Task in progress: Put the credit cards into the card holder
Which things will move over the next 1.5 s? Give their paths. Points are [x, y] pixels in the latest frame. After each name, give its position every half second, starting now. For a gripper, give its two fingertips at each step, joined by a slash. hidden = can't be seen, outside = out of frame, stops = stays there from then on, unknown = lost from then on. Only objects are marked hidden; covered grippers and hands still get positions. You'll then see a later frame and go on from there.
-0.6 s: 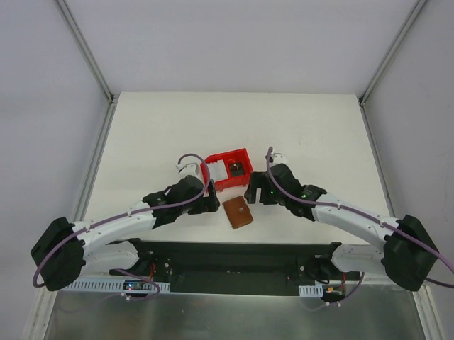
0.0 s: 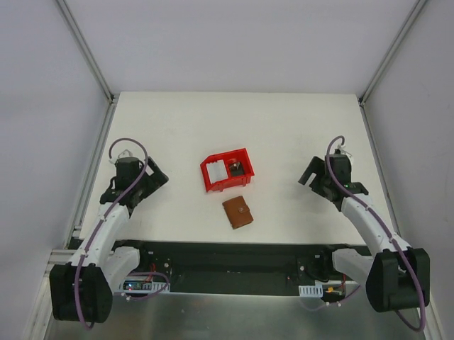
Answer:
robot's left gripper: [149, 191]/[168, 177] [142, 189]/[160, 176] [144, 187]/[167, 176] [139, 185]/[162, 173]
robot's right gripper: [301, 179]/[321, 191] [311, 180]/[334, 186] [313, 173]/[336, 178] [319, 170]/[343, 175]

